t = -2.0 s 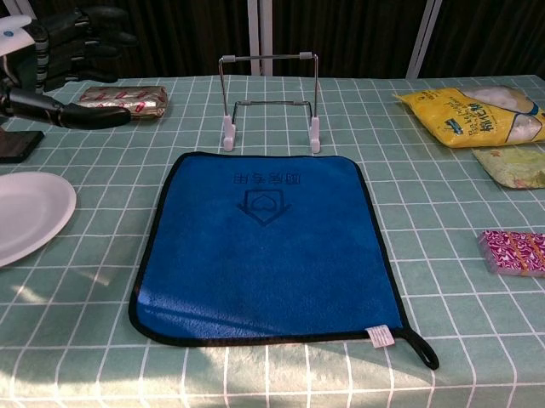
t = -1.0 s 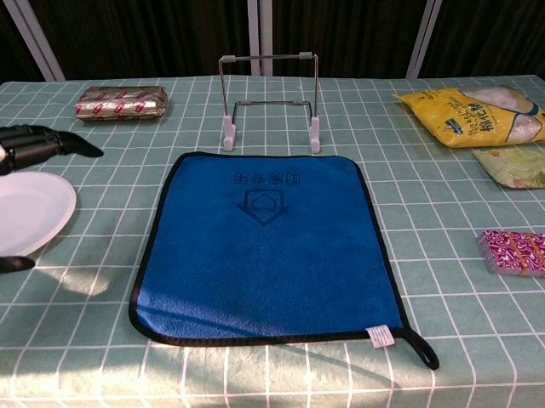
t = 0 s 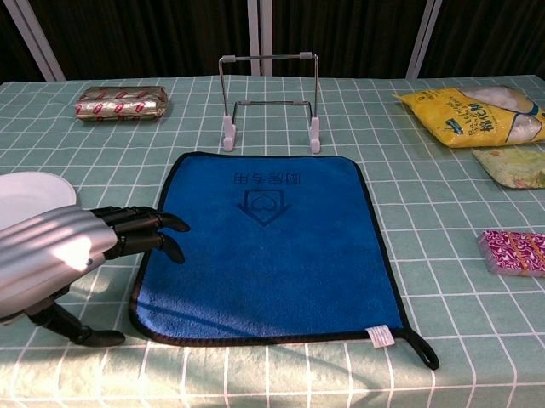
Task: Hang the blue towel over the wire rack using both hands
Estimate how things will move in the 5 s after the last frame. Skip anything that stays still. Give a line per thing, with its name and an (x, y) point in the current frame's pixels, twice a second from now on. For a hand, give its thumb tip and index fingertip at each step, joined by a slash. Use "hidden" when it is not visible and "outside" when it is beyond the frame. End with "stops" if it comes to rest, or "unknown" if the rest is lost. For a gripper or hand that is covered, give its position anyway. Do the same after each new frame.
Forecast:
blue towel: (267, 250) (267, 250) (267, 250) (267, 250) (269, 247) (281, 232) (283, 211) (279, 191) stops
left robot hand: (125, 338)/(182, 261) (142, 330)/(182, 275) (146, 321)/(170, 295) (146, 318)/(151, 306) (165, 291)/(167, 278) (212, 222)/(213, 208) (235, 146)/(239, 132) (247, 100)/(250, 87) (238, 88)/(243, 76) (234, 83)/(239, 71) (235, 81)/(240, 69)
right robot hand: outside outside outside outside outside outside (525, 279)/(502, 149) (433, 299)/(425, 158) (399, 293)/(405, 176) (410, 301)/(407, 188) (397, 295)/(389, 184)

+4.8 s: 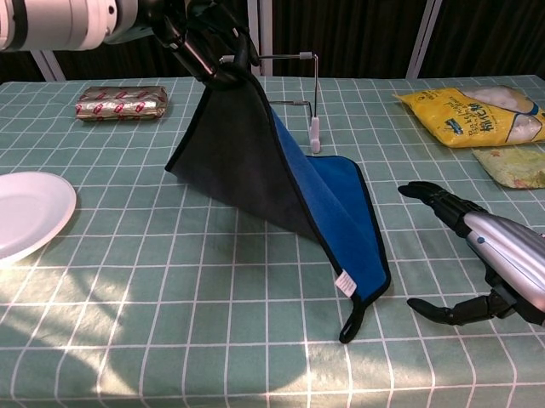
blue towel: (278, 191) (277, 188) (275, 180) (274, 169) (292, 143) (308, 115) (306, 89) (284, 57) (269, 43) (256, 42) (252, 49)
left robot hand: (237, 82)/(241, 70) (232, 79)/(237, 67) (228, 78)/(233, 66) (221, 75)/(226, 63) (200, 69)/(204, 55) (187, 63)/(185, 47) (188, 36)/(186, 20) outside outside outside outside
right robot hand: (407, 301)/(399, 189) (382, 286)/(375, 178) (380, 262)/(367, 185) (401, 228)/(389, 193) (448, 146)/(441, 126) (460, 53)/(456, 30) outside outside outside outside outside

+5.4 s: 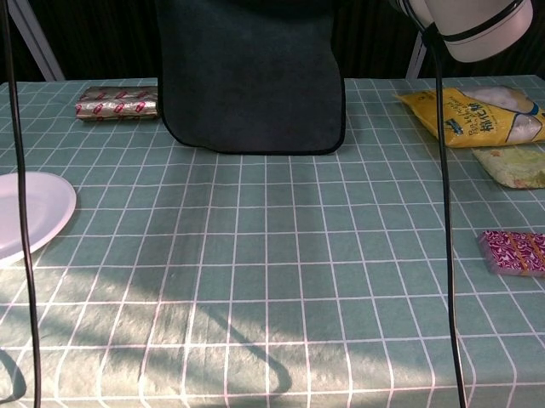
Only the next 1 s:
blue towel: (250, 56) (254, 100) (254, 100)

